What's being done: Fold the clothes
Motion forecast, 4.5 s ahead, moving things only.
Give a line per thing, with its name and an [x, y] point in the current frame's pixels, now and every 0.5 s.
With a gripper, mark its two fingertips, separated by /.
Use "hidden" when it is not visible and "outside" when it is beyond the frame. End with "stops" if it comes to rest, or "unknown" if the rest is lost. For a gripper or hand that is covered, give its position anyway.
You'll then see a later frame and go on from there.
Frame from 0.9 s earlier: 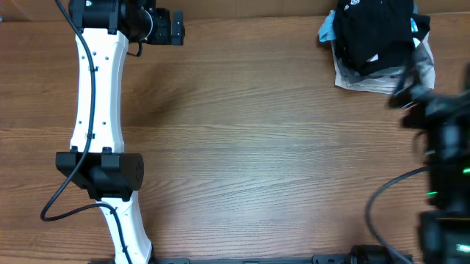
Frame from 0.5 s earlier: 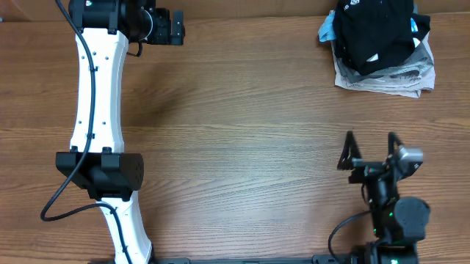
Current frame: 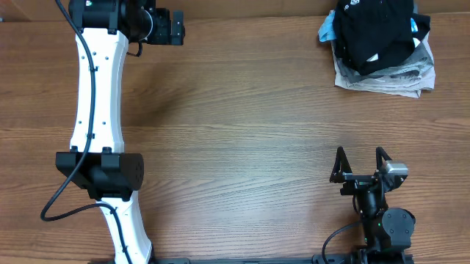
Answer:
robot's left gripper: [145, 32]/[183, 32] [145, 32]/[183, 32] [145, 32]/[183, 32] [103, 19]/[154, 21] [100, 131]/[146, 130] [117, 151]/[158, 151] [121, 155]/[161, 154] stops

